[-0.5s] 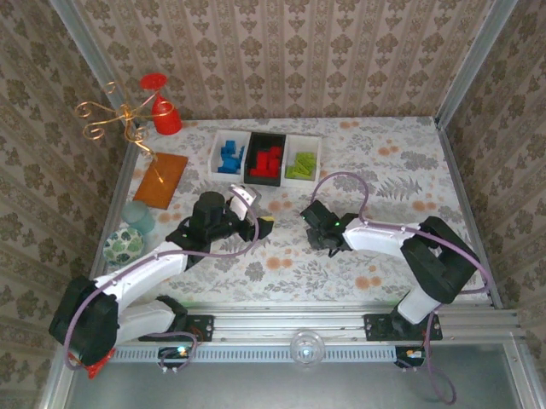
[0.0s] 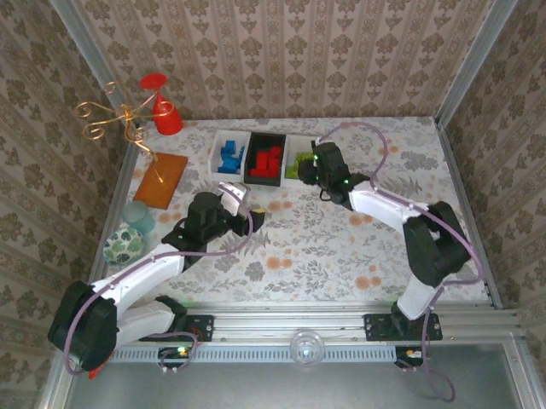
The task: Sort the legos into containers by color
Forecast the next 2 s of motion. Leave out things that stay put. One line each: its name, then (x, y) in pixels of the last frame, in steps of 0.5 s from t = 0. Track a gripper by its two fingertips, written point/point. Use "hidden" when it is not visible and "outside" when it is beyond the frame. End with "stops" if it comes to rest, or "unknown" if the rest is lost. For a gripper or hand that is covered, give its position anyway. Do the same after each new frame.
robot's left gripper: (244, 199)/(263, 211) (235, 196)/(255, 206) (209, 197)/(234, 203) (156, 193)/(188, 190) (167, 195)/(196, 195)
robot's right gripper: (304, 167)/(314, 167) (295, 156)/(310, 157) (342, 165)/(369, 165) (385, 195)/(417, 200) (383, 189)/(414, 193)

